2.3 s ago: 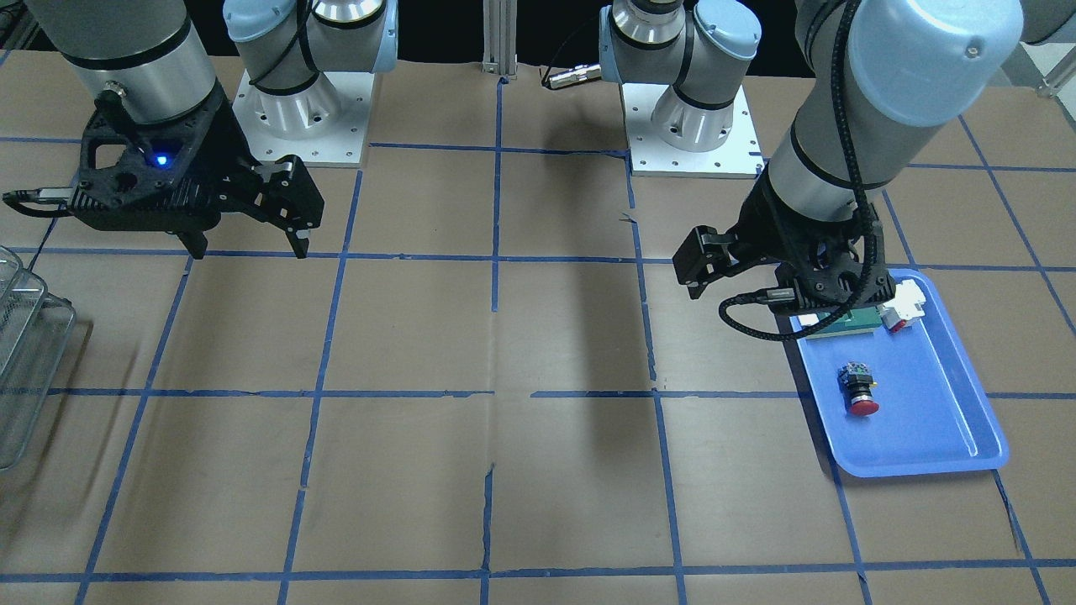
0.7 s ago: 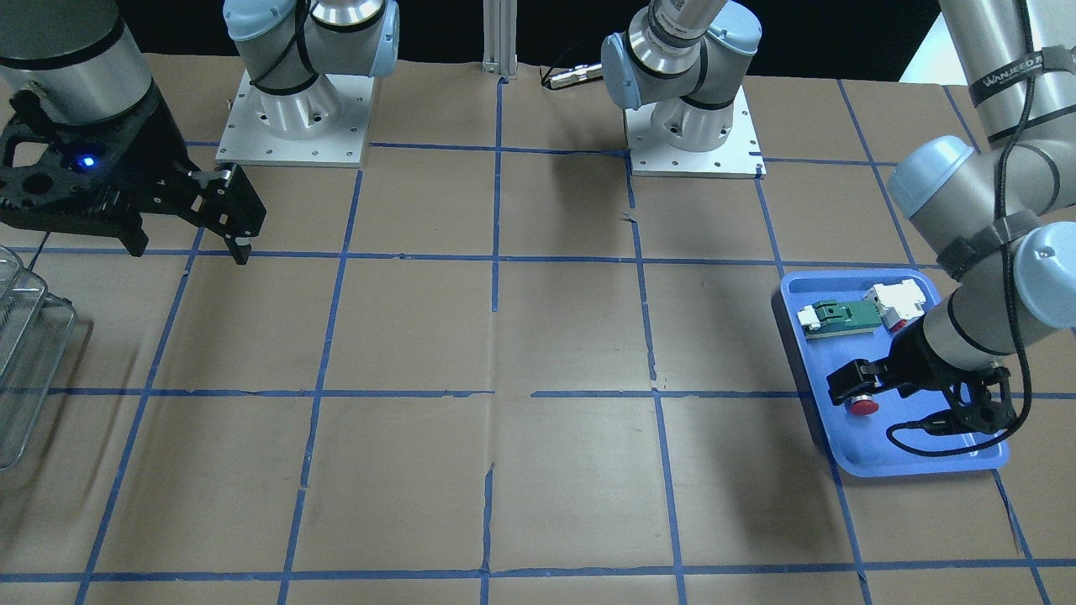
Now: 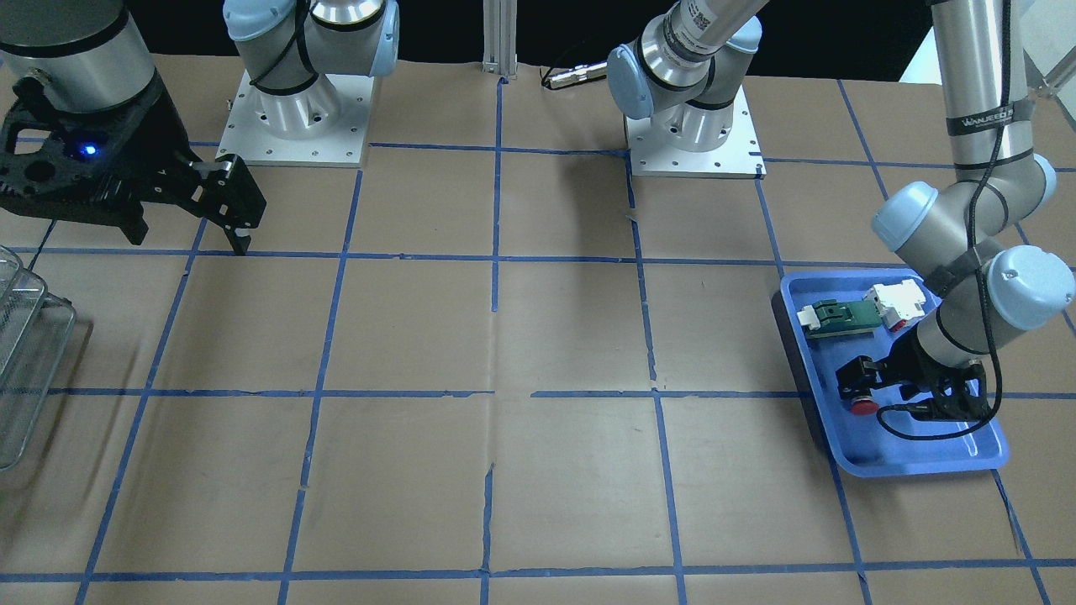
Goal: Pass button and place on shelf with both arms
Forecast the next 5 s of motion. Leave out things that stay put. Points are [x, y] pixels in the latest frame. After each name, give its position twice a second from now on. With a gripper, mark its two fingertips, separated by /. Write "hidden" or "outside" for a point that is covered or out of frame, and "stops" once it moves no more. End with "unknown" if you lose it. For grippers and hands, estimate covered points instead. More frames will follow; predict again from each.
red push button: [859, 388] [869, 394] [878, 400] [795, 395] [674, 386] [573, 352] [479, 310] [386, 267] [367, 248] [359, 234] [354, 221]
robot's left gripper: [897, 394]/[841, 394] [871, 381]/[825, 377] [871, 388]/[846, 384] [876, 409]/[848, 395] [722, 408]/[700, 379] [529, 364]/[520, 330] [418, 313]/[420, 279] [388, 294]/[394, 262] [374, 272]/[381, 241] [367, 265]/[375, 233] [366, 258]/[374, 227]
robot's right gripper: [242, 248]/[148, 238] [257, 250]/[166, 241] [260, 249]/[169, 242] [260, 247]/[167, 243] [287, 232]/[195, 265] [295, 225]/[216, 280] [352, 208]/[291, 278] [339, 193]/[294, 270] [332, 192]/[294, 266] [343, 176]/[308, 251] [354, 169]/[323, 244]

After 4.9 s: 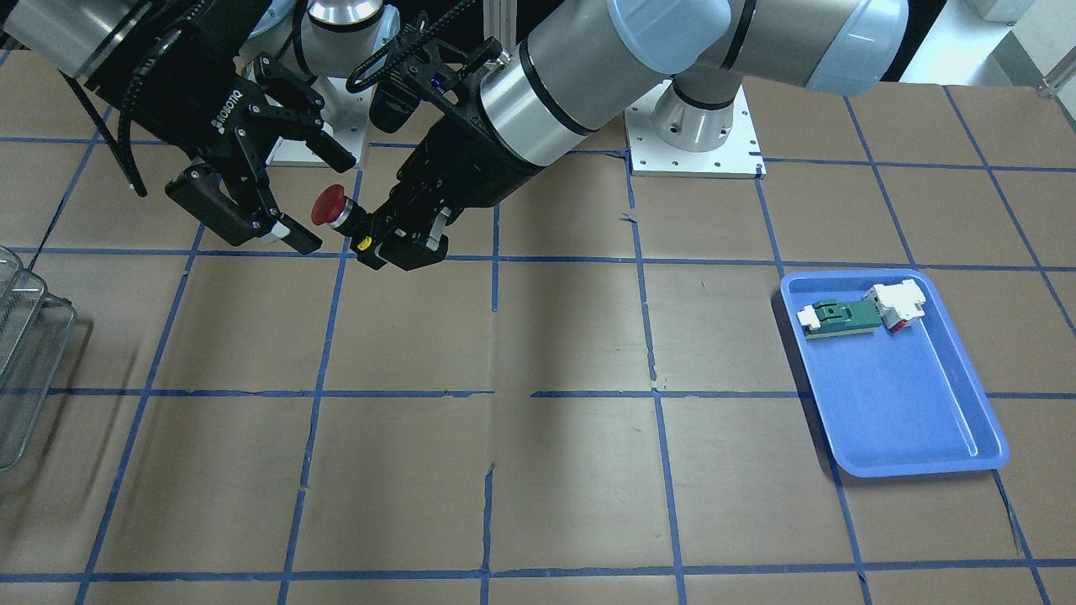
red push button: [353, 223] [355, 216] [358, 209] [358, 205] [345, 216] [331, 227] [145, 302] [22, 351] hidden hidden hidden
robot's left gripper: [366, 260]/[374, 229] [366, 255]/[374, 224] [367, 249]/[375, 218] [378, 234]/[384, 202] [410, 249]/[415, 187] [535, 280]/[504, 213] [715, 303]/[647, 250] [801, 286]/[715, 270] [786, 259]/[704, 262] [775, 238]/[692, 239] [764, 224]/[680, 224]
robot's right gripper: [351, 168]/[318, 244] [362, 167]/[332, 242] [367, 178]/[345, 236] [369, 192]/[358, 223] [364, 196]/[354, 225] [343, 211]/[332, 240] [165, 292]/[141, 323] outside outside outside outside

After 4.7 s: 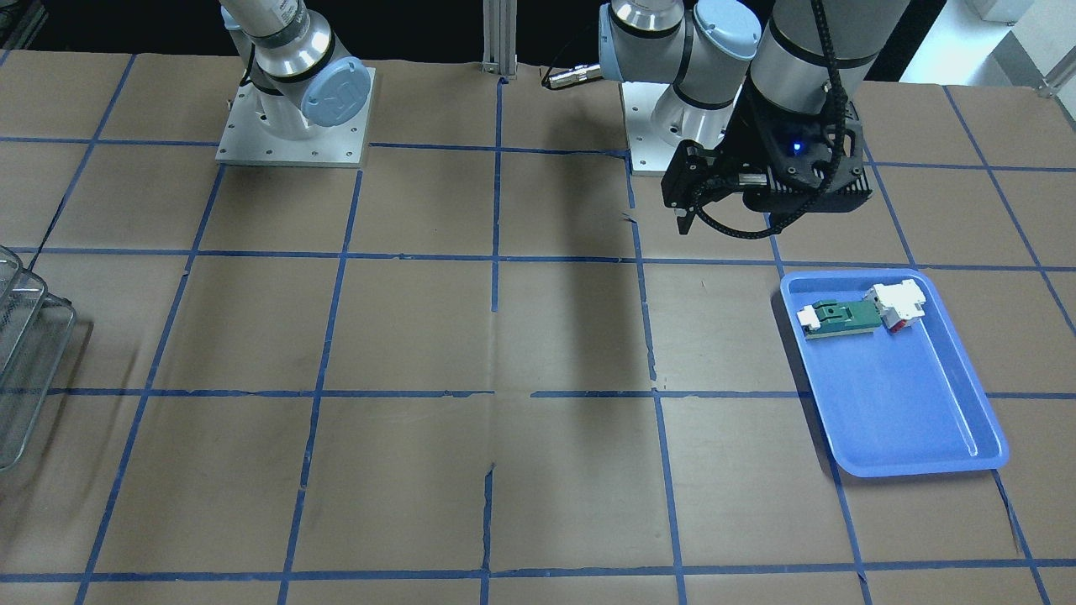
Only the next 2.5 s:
robot's right gripper: outside outside outside [124, 287]/[39, 330] [256, 258]/[165, 278] [288, 247]/[193, 250]

